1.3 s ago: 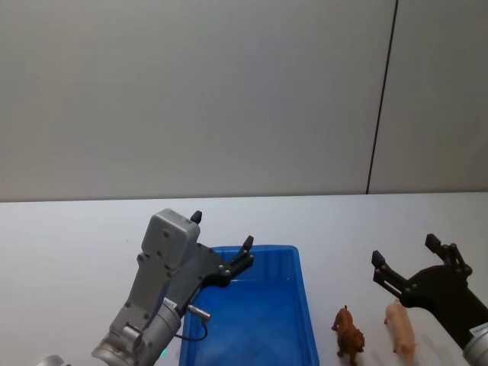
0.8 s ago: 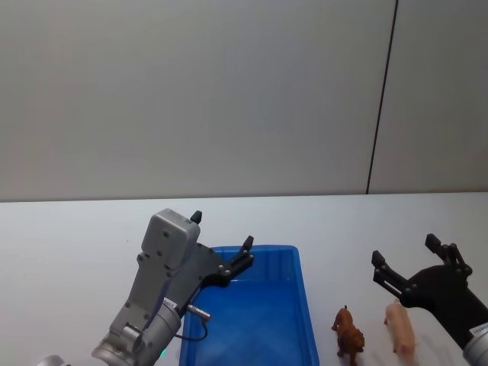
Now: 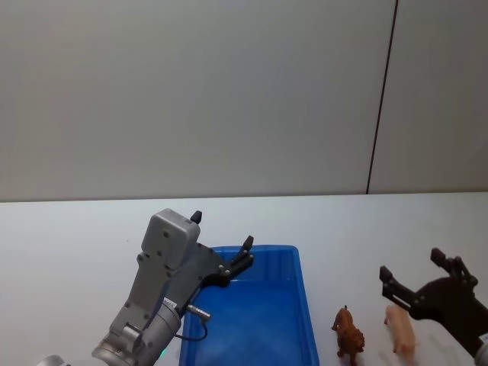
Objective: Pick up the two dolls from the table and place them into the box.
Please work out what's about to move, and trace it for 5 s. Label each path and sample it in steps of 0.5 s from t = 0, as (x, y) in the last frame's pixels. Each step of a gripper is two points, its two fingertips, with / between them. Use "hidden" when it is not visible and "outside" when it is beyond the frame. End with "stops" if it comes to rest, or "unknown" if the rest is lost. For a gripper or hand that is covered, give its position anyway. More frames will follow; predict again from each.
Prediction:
pink toy pig: (401, 330) (401, 330) (401, 330) (401, 330) (401, 324) (395, 295) (363, 262) (301, 276) (242, 323) (232, 326) (232, 326)
right gripper: (384, 269)/(435, 252) (384, 294)/(433, 277) (385, 320)/(430, 303) (387, 341)/(425, 326) (392, 336)/(418, 327) (387, 307)/(409, 300) (356, 276)/(378, 268) (311, 270)/(333, 257) (281, 282)/(309, 257) (290, 290)/(325, 260) (315, 307)/(353, 279)

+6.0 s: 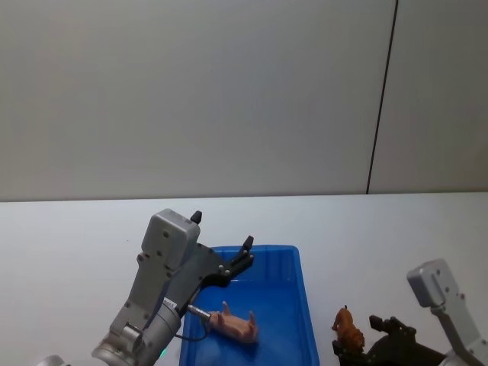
brown toy lion: (348, 336) (349, 315) (349, 295) (330, 265) (287, 286) (266, 315) (266, 323) stops
left gripper: (198, 213)/(250, 238) (198, 213)/(250, 238) (198, 213)/(250, 238) (198, 213)/(250, 238) (198, 213)/(250, 238) (198, 213)/(250, 238) (198, 213)/(250, 238) (185, 222)/(237, 247) (162, 241)/(215, 264) (120, 286)/(174, 306) (99, 323)/(154, 339)
right gripper: (336, 344)/(373, 320) (338, 325)/(372, 308) (339, 307)/(370, 295) (320, 278)/(352, 268) (291, 269)/(322, 251) (293, 276)/(326, 252) (316, 282)/(353, 255) (329, 285)/(368, 257) (339, 287)/(377, 259) stops

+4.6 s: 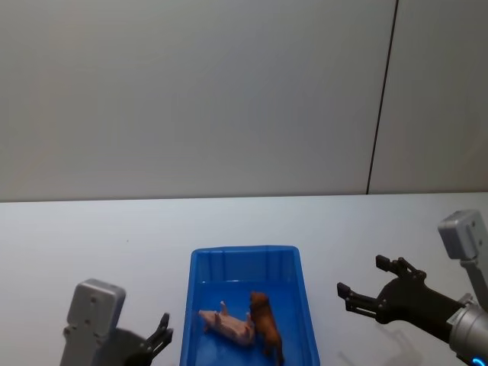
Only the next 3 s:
small blue toy: hidden (131, 355) (132, 355) (133, 354) (138, 344) (156, 297) hidden
left gripper: (111, 295)/(166, 315) (96, 329)/(151, 345) (107, 332)/(152, 344) (118, 335)/(153, 344) (131, 329)/(157, 335) (151, 284)/(173, 290) (192, 250)/(219, 264)

